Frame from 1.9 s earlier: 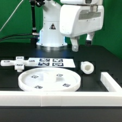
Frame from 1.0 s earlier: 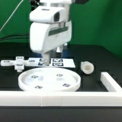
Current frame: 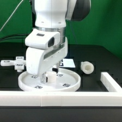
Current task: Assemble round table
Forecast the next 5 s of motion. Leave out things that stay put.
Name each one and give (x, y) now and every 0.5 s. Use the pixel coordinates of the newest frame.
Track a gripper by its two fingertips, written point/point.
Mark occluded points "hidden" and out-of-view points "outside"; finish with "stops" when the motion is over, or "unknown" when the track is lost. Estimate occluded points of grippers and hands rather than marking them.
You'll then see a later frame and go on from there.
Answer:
white round tabletop: (50, 80) (49, 81) (54, 81) (68, 84) (74, 83) stops
gripper: (45, 82)/(54, 74) (47, 81)/(53, 76) (51, 81)/(57, 76) (66, 84)/(70, 79) (73, 84)/(77, 79) (70, 83)/(77, 75) (68, 67)/(78, 61) (70, 66)/(82, 61) (72, 64)/(89, 62) (77, 63)/(96, 63) (78, 64)/(96, 64)

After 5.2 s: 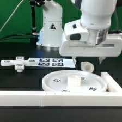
white cylindrical table leg: (87, 67) (87, 67) (87, 67) (87, 67) (87, 65) (87, 59) (86, 54) (85, 52) (84, 51) (82, 53) (79, 57)
gripper: (78, 64)/(96, 64) (77, 63)/(95, 63) (78, 66)/(95, 66) (78, 70)/(96, 69) (82, 69)/(92, 69) (80, 55)/(91, 54) (81, 57)/(92, 55) (80, 54)/(92, 51) (78, 50)/(91, 48) (76, 49)/(90, 47) (72, 53)/(86, 52)

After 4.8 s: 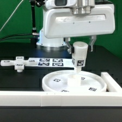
white cylindrical table leg: (80, 56) (78, 59) (78, 61) (76, 61) (78, 61) (79, 61) (78, 62) (77, 63) (75, 64) (73, 65) (73, 65)
gripper: (73, 53)/(87, 52) (71, 54)/(85, 53) (72, 56)/(85, 56) (70, 56)/(83, 56) (72, 56)/(85, 55) (73, 56)/(86, 55) (71, 56)/(84, 55) (71, 58)/(84, 57) (70, 60)/(83, 60) (66, 59)/(86, 58) (65, 51)/(86, 50)

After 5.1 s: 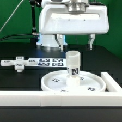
white cylindrical table leg: (73, 65) (73, 65) (73, 65) (73, 65) (74, 65) (74, 65) (74, 65) (75, 65) (76, 65) stops
gripper: (65, 51)/(86, 50) (62, 52)/(82, 51) (65, 54)/(85, 51) (63, 57)/(84, 53) (65, 58)/(81, 55) (67, 57)/(80, 56) (67, 56)/(80, 57) (71, 55)/(81, 58) (75, 55)/(82, 58) (80, 54)/(81, 58) (81, 54)/(78, 59)

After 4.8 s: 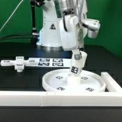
white cylindrical table leg: (78, 64) (75, 64) stops
gripper: (81, 54)/(79, 59) (81, 53)/(80, 60) (76, 54)/(85, 59) (72, 56)/(88, 58) (69, 57)/(89, 57) (65, 59)/(87, 56) (68, 60)/(86, 56) (69, 61)/(83, 56) (75, 63)/(81, 57) (77, 64)/(76, 58) (76, 64)/(73, 60)

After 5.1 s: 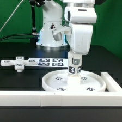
gripper: (76, 64)/(73, 60) (74, 64)/(74, 60) (71, 63)/(77, 60) (69, 63)/(80, 61) (68, 62)/(81, 61) (68, 62)/(81, 62) (70, 61)/(80, 63) (73, 61)/(79, 64) (74, 61)/(80, 64) (72, 59)/(87, 63) (68, 61)/(88, 61)

